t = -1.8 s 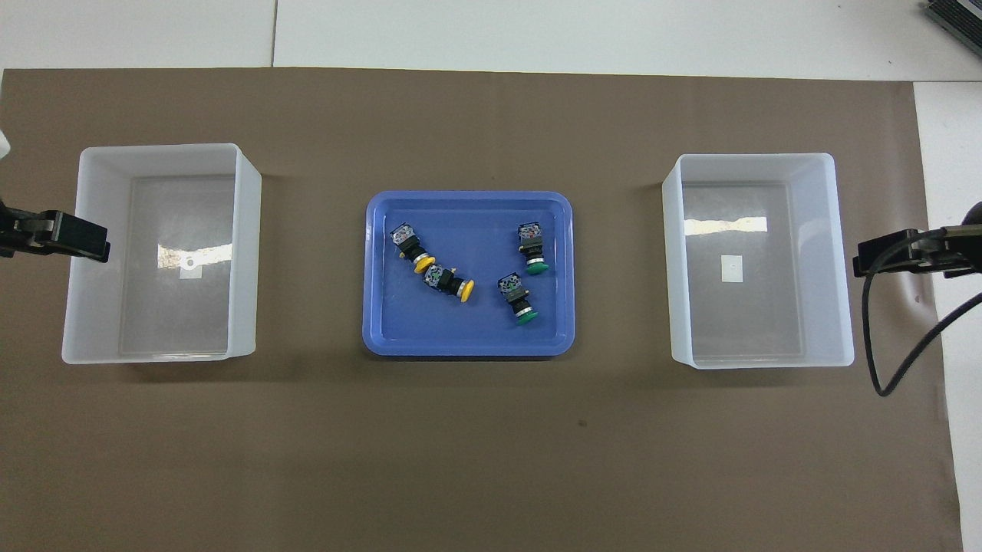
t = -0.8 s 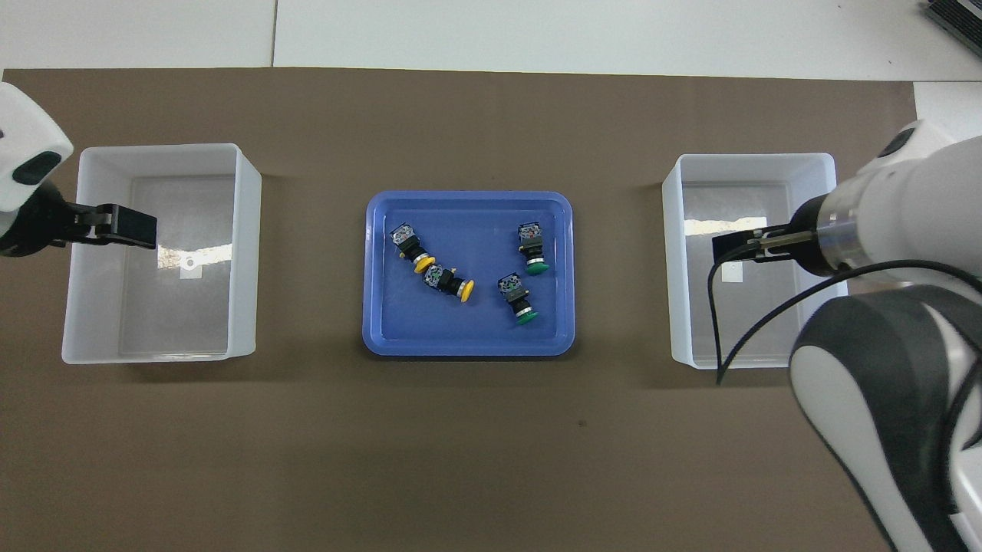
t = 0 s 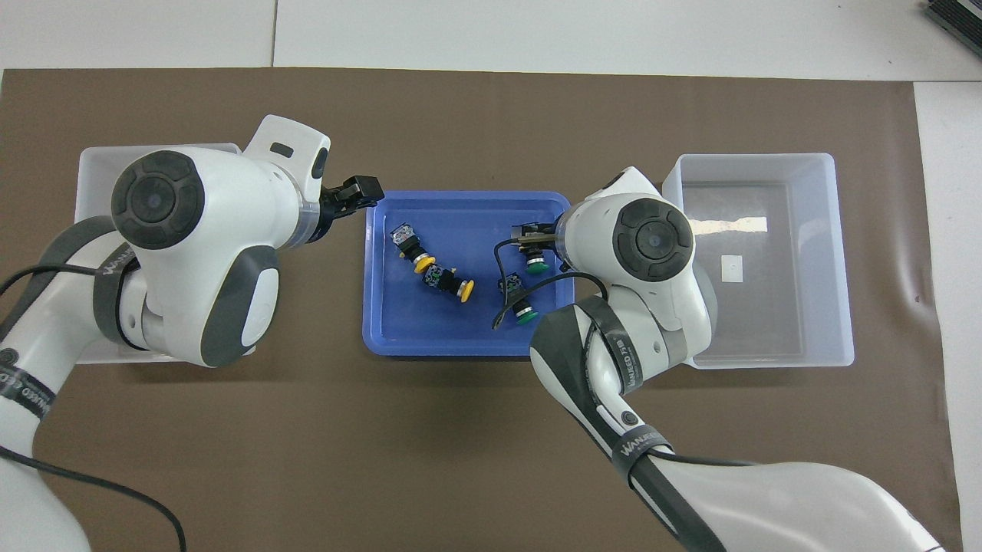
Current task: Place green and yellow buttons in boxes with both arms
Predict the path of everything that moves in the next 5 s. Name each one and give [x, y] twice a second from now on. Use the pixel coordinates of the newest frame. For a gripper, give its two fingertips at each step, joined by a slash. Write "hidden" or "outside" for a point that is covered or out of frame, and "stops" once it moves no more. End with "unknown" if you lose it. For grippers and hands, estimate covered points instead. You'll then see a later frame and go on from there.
yellow button: [411, 248] [411, 248] [411, 248] [413, 248] [414, 244] [400, 227] [305, 179] [173, 179] [184, 222] [191, 245] [196, 251]
green button: [532, 248] [532, 248] [532, 248] [530, 248] [569, 232] [656, 207] [749, 212] [749, 238] hidden hidden [743, 241]
robot's left gripper: [370, 197]/[315, 224] [412, 205]/[367, 235] [427, 218]/[384, 246] [435, 234]/[393, 260] [423, 239]/[402, 251] [415, 221]/[393, 233] [315, 173]/[289, 184] [165, 177]/[137, 182] [188, 224]/[161, 227] [210, 234]/[157, 238] [262, 210]/[201, 227]
robot's right gripper: [586, 235]/[530, 234] [560, 242]/[508, 244] [552, 248]/[501, 251] [537, 250]/[514, 254] [550, 237]/[527, 239] [672, 209]/[646, 213] [765, 213]/[742, 221] [761, 237]/[739, 248] [773, 208]/[724, 233] [675, 211]/[619, 227] [571, 253]/[520, 274]

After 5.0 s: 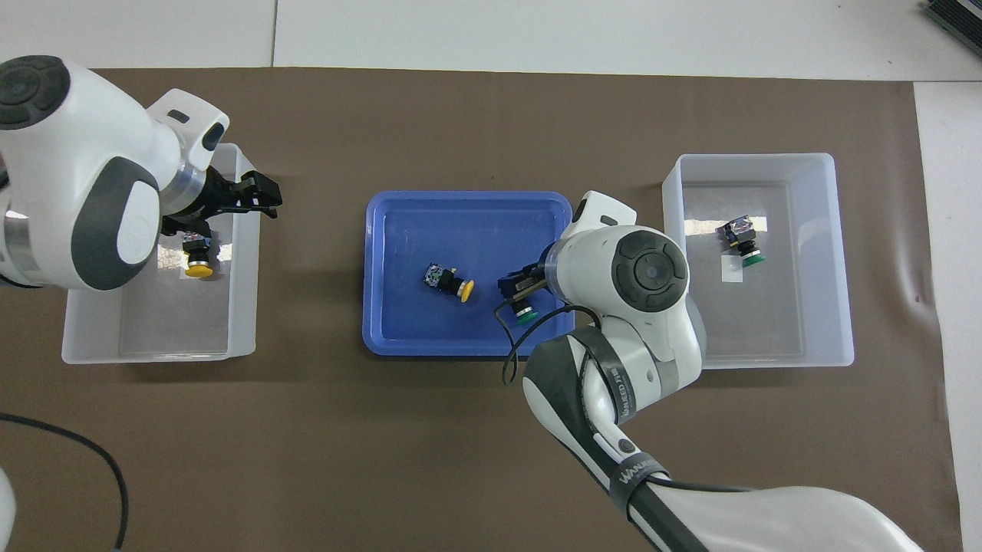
yellow button: [448, 282] [448, 282] [448, 282] [448, 282] [446, 279] [427, 254] [342, 201] [194, 181] [146, 216] [163, 262] [167, 265]
green button: [517, 297] [517, 297] [521, 294] [597, 260] [683, 232] [732, 252] [719, 277] [714, 284] stops
robot's left gripper: [275, 210]/[214, 229] [380, 218]/[334, 256] [424, 231]/[397, 280] [454, 254]/[429, 301] [462, 274]/[446, 308] [446, 256]/[438, 273] [356, 193]/[345, 210] [215, 185]/[196, 197] [156, 223]/[136, 227] [178, 270]/[159, 272] [160, 240]/[105, 241]
robot's right gripper: [567, 256]/[516, 278] [544, 276]/[501, 297] [533, 283]/[512, 292] [601, 241]/[578, 248] [700, 217]/[676, 224] [740, 241]/[718, 249] [728, 269]/[707, 277] [758, 238]/[707, 256] [782, 222]/[723, 230] [820, 223]/[752, 229] [904, 226]/[820, 232]

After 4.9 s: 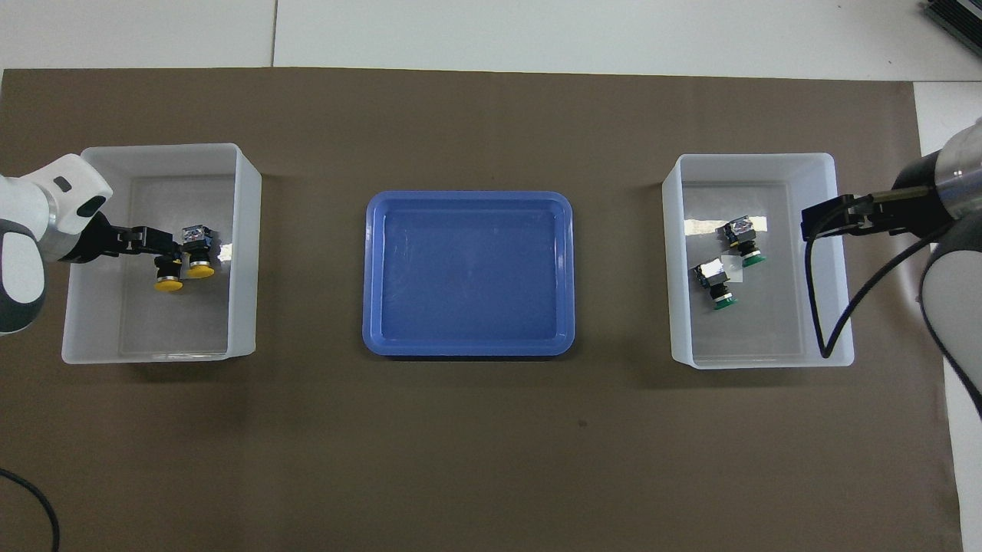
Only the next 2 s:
robot's left gripper: [169, 249]/[121, 250] [139, 219]/[78, 218] [113, 250]/[31, 244] [88, 258]/[2, 254] [88, 258]/[2, 254]
robot's right gripper: [885, 225]/[805, 230] [915, 228]/[829, 234] [916, 244]/[831, 249] stops

